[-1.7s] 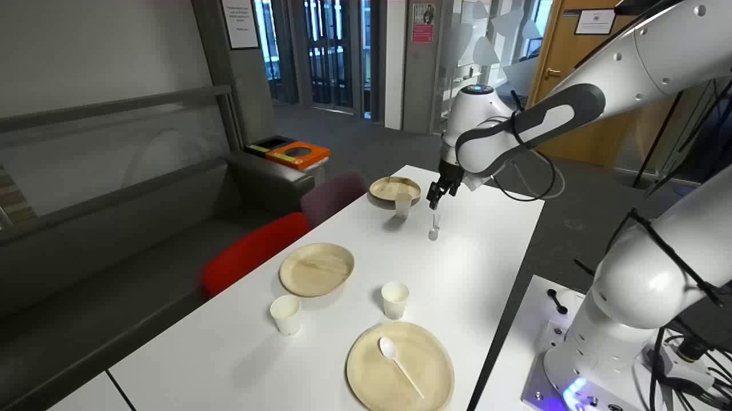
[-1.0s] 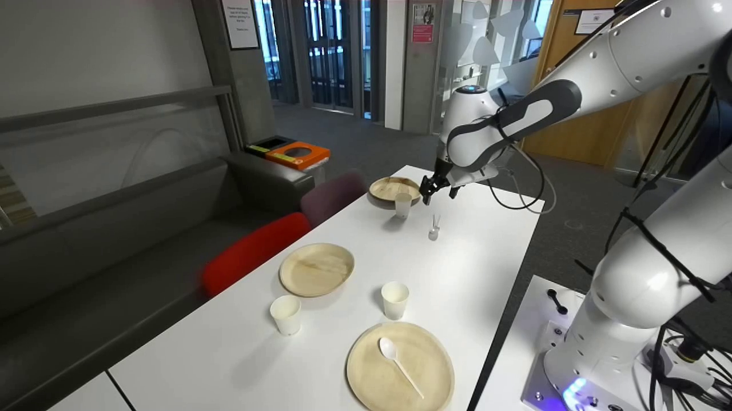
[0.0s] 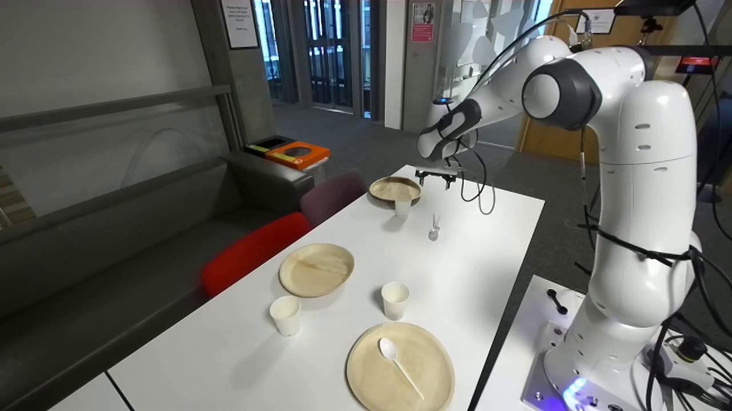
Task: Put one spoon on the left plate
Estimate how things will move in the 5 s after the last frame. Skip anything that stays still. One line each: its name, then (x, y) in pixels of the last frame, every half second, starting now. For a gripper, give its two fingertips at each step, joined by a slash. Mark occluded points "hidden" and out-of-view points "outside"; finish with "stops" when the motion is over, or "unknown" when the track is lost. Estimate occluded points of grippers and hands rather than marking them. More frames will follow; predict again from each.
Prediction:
gripper: (446, 188)/(424, 185) (445, 187)/(422, 184) (441, 203)/(419, 201) (440, 212)/(418, 213) (444, 210)/(423, 211) (447, 212)/(426, 215) (446, 215)/(426, 217) (445, 220)/(424, 220) (444, 224)/(428, 224) (438, 225)/(433, 225) (437, 224)/(434, 224)

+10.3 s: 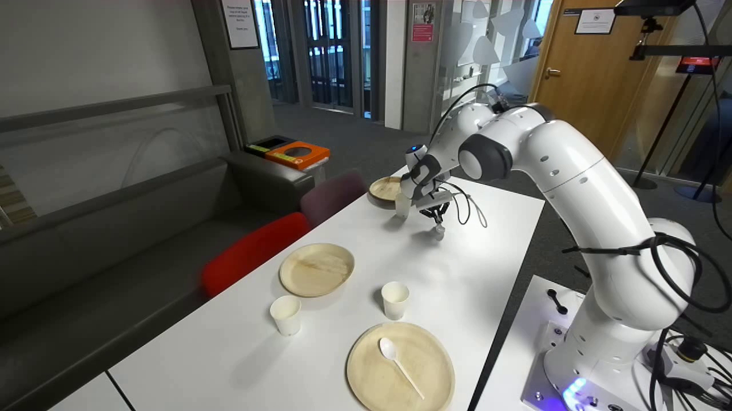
white plastic spoon: (438, 224) (439, 218) (433, 209) (415, 206) (394, 206) (376, 210) (361, 218) (353, 225) (350, 228) stops
gripper: (441, 222)/(440, 222) (442, 216)/(440, 216) (434, 208)/(433, 208) (419, 199)/(417, 199) (394, 201)/(392, 202) (374, 202)/(373, 203) (361, 215)/(360, 216) (352, 223)/(350, 224) (350, 225)/(349, 226) stops

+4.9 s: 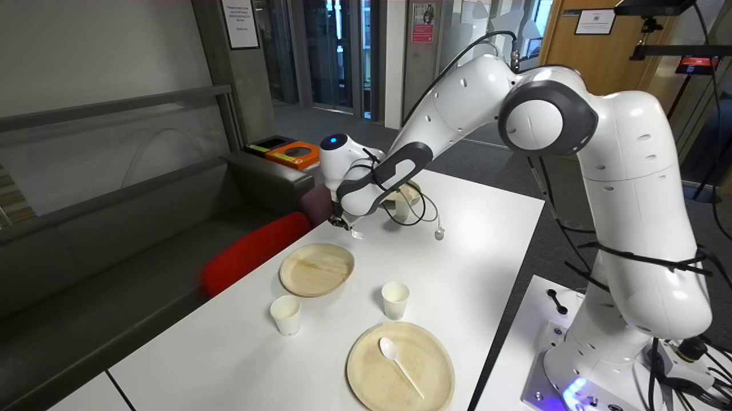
white plastic spoon: (349, 229) (338, 236) (330, 246) (322, 256) (320, 259) (318, 262) (319, 265) (319, 267) (321, 266) stops
gripper: (350, 227)/(348, 228) (338, 232)/(336, 233) (332, 245)/(330, 246) (325, 253)/(322, 255) (323, 255)/(320, 258) (322, 260)/(320, 262) (321, 263)/(319, 264) (322, 264)/(320, 266) (324, 262)/(318, 269) stops

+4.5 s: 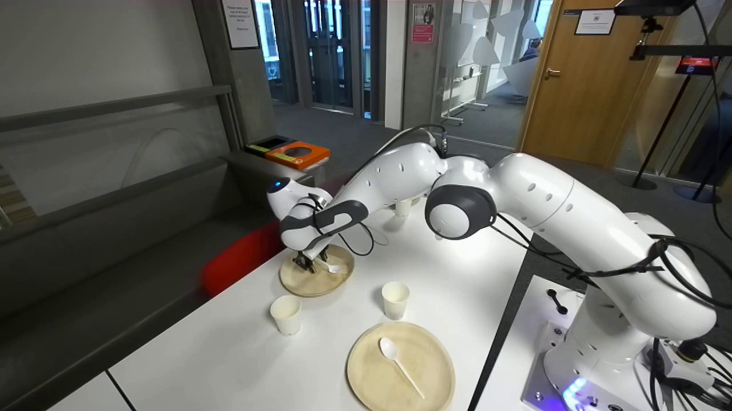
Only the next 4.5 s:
gripper: (325, 260)/(315, 271) (325, 260)/(315, 270) (325, 258)/(316, 268) (328, 258)/(319, 268) (326, 263)/(323, 266) (326, 263)/(323, 266) (322, 266)/(319, 269) (321, 266)/(317, 270) (321, 259)/(312, 268) (309, 218)/(288, 234)

